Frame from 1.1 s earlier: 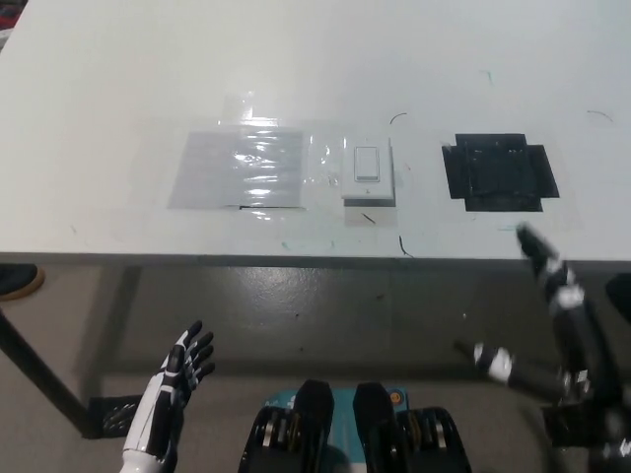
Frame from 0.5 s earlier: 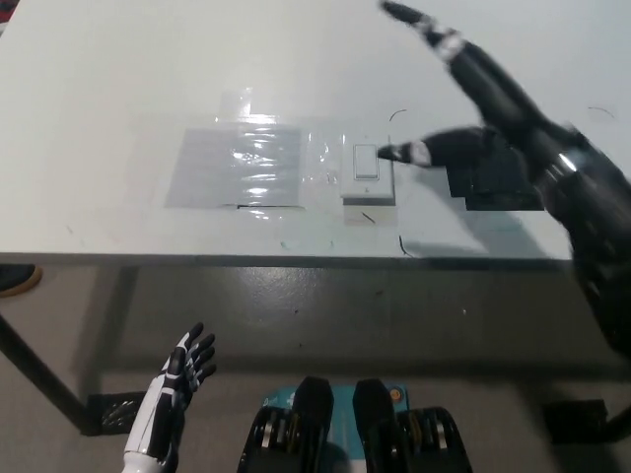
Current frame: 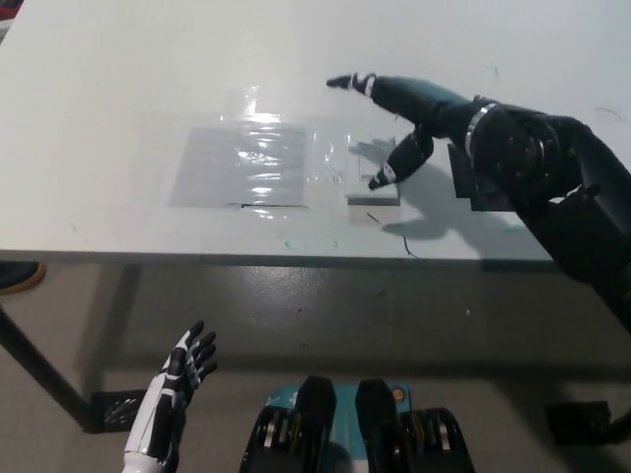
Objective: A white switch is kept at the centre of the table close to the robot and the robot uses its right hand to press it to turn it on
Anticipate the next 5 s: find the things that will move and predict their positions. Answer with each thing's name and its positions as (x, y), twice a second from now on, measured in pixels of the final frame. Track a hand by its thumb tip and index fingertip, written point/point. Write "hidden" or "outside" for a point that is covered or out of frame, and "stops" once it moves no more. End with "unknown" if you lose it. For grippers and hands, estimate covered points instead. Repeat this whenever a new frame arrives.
left hand: (179, 350)/(201, 322) (180, 350)/(203, 321) (180, 349)/(203, 321) (179, 347)/(202, 318) (178, 343)/(200, 314) (179, 341)/(202, 313) (179, 333)/(203, 304) (179, 327)/(203, 298) (177, 325)/(202, 296) stops
right hand: (371, 186)/(328, 83) (389, 222)/(343, 133) (401, 245)/(350, 165) (400, 237)/(347, 157) (416, 211)/(381, 105) (461, 322)/(485, 202) (436, 360)/(481, 245) (440, 372)/(489, 276) (439, 382)/(492, 290) (438, 381)/(489, 292) (437, 381)/(487, 292)

